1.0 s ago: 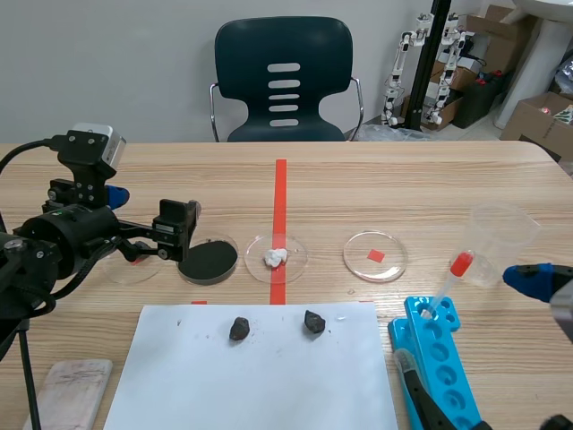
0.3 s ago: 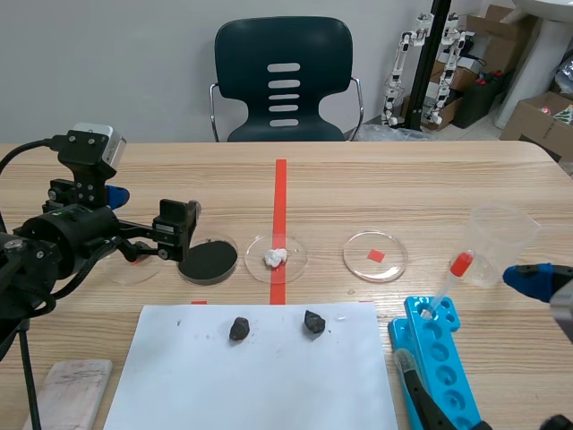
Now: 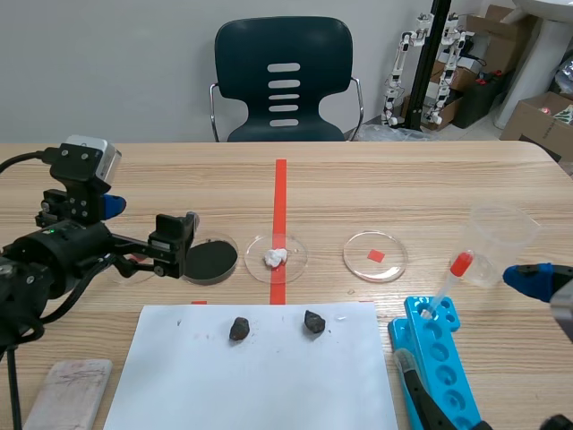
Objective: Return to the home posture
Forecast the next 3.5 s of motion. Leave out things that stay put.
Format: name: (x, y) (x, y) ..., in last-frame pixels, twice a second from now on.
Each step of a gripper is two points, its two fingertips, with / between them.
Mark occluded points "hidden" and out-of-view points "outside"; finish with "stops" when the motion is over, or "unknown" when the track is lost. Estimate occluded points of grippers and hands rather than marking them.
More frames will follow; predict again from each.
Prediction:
robot's left gripper: (125, 206)/(189, 217) (109, 197)/(187, 230) (102, 230)/(199, 293) (86, 258)/(190, 334) (88, 260)/(192, 339) stops

